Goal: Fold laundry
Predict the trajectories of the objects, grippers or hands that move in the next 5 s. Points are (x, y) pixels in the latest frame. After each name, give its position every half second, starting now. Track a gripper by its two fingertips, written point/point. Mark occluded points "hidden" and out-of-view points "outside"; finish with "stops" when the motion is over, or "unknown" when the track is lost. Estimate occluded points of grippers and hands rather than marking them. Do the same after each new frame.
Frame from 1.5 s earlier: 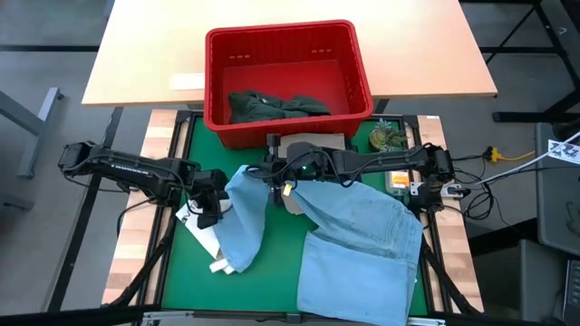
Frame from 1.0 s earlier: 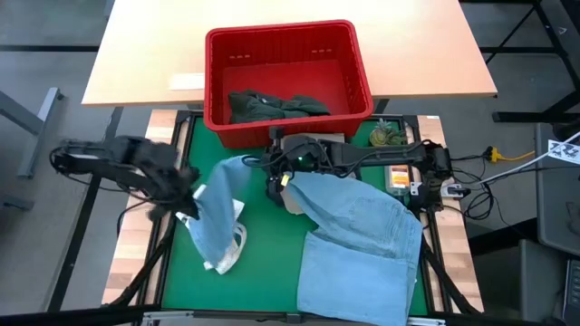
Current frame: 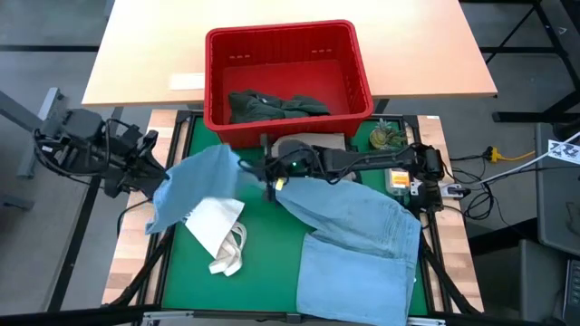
left gripper: (169, 176)/(168, 178) (179, 177)/(178, 180) (189, 178)/(188, 181) (197, 179)/(196, 182) (200, 179)/(200, 181) (203, 178)/(202, 181) (203, 178)/(202, 181) (203, 178)/(202, 181) (203, 178)/(202, 181) (203, 175)/(202, 178) (197, 158)/(197, 160)
right gripper: (243, 168)/(244, 172) (252, 166)/(254, 174) (261, 163)/(264, 177) (270, 167)/(274, 184) (279, 195)/(282, 214) (288, 218)/(290, 238) (291, 218)/(293, 237) (287, 215)/(289, 233) (284, 215)/(285, 227) (281, 219)/(282, 224) (278, 226)/(279, 230)

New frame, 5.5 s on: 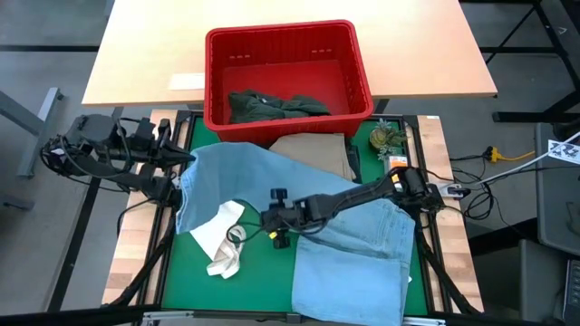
light blue jeans: (313, 226) (317, 228) (323, 230) (329, 232) (331, 235) stops
left gripper: (196, 157)/(196, 159) (209, 159)/(209, 162) (230, 163)/(230, 166) (252, 167)/(252, 170) (276, 171)/(275, 174) (300, 175)/(299, 178) (303, 168)/(302, 182) (278, 166)/(276, 185) (251, 177)/(248, 195) (246, 181)/(243, 196) (244, 178)/(242, 190)
right gripper: (264, 215)/(265, 218) (276, 214)/(277, 217) (295, 214)/(296, 217) (312, 214)/(313, 217) (321, 213)/(322, 217) (331, 213)/(332, 217) (330, 214)/(331, 219) (323, 211)/(324, 218) (310, 202)/(311, 211) (305, 196)/(306, 204) (308, 193)/(309, 200)

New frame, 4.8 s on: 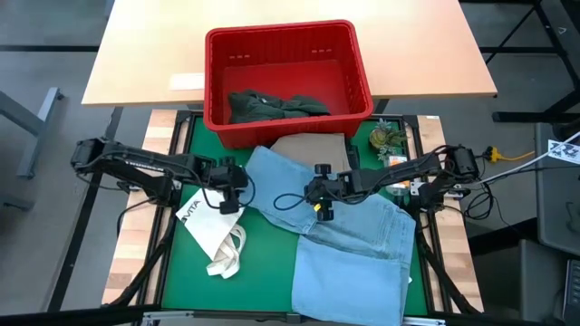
left gripper: (246, 178)/(244, 191) (243, 176)/(240, 186) (249, 168)/(244, 176) (253, 162)/(247, 169) (251, 164)/(246, 170) (250, 159)/(245, 165) (248, 154)/(244, 160) (254, 156)/(249, 162) (259, 158)/(255, 164) (261, 160)/(257, 165) (250, 161)/(246, 167)

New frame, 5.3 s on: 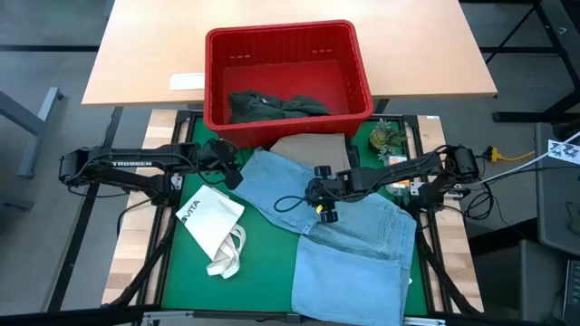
left gripper: (243, 161)/(239, 168) (240, 165)/(236, 174) (239, 170)/(232, 184) (241, 173)/(231, 191) (243, 175)/(235, 187) (247, 176)/(245, 180) (255, 179)/(254, 182) (267, 191)/(266, 195) (278, 204)/(277, 207) stops
right gripper: (309, 193)/(310, 200) (308, 192)/(309, 199) (308, 191)/(309, 198) (307, 190)/(308, 197) (307, 190)/(308, 197) (306, 188)/(307, 195) (299, 183)/(302, 191) (289, 181)/(293, 189) (278, 178)/(285, 187) stops

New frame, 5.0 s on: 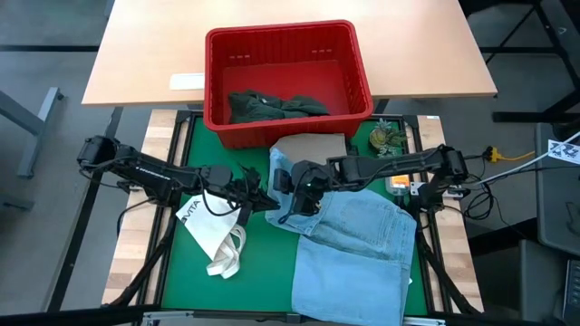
light blue jeans: (342, 240) (343, 240) (346, 244) (350, 250) stops
left gripper: (281, 206)/(280, 208) (282, 197)/(280, 204) (280, 198)/(278, 209) (283, 198)/(281, 209) (284, 201)/(281, 211) (293, 209)/(291, 218) (306, 216)/(304, 225) (321, 220)/(319, 230) stops
right gripper: (278, 181)/(283, 191) (282, 182)/(284, 186) (310, 203)/(312, 206) (355, 233)/(357, 236) (388, 246)/(390, 250) (395, 246)/(396, 249) (398, 244)/(401, 247) (399, 242)/(404, 246) (401, 244)/(410, 246) (404, 245)/(415, 247) (403, 247)/(420, 250)

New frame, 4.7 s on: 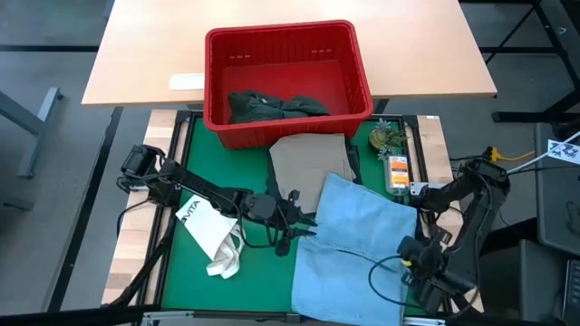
right gripper: (406, 243)/(420, 246) (400, 249)/(419, 251) (391, 253)/(409, 252) (385, 264)/(399, 246) (385, 265)/(401, 244) (382, 266)/(399, 248) (382, 258)/(396, 242) (384, 259)/(398, 241) (383, 257)/(398, 243) (379, 255)/(398, 247) (380, 252)/(400, 245)

